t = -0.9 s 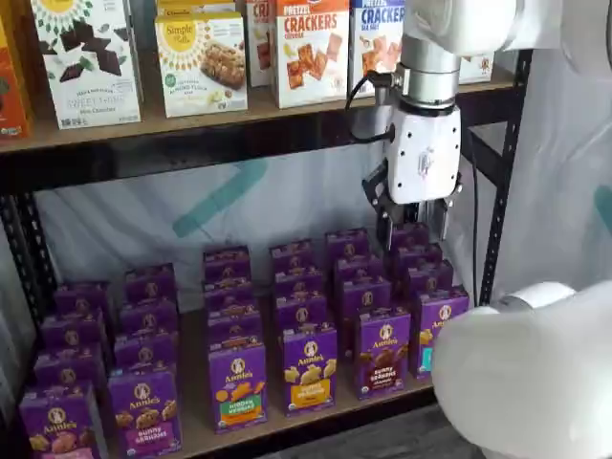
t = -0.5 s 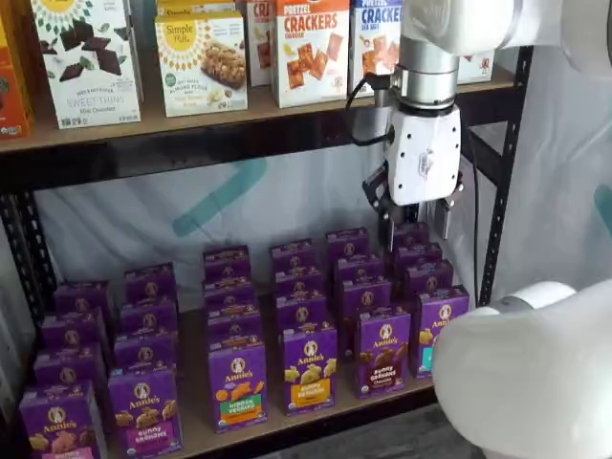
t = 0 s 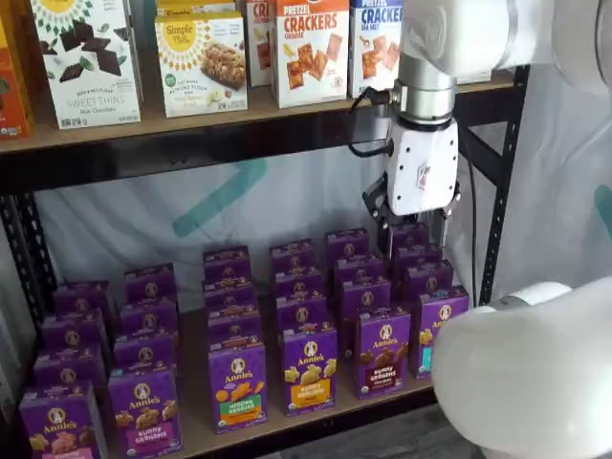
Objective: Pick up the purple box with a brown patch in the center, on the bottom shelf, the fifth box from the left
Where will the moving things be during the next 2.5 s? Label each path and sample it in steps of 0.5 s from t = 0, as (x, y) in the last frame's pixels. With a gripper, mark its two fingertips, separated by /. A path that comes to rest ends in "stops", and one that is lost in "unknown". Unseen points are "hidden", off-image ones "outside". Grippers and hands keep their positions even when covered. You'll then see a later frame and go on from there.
robot gripper: (388, 259)/(443, 247) (379, 286)/(430, 277) (373, 313)/(419, 304) (367, 333)/(415, 324) (365, 342)/(410, 332) (364, 345)/(405, 336)

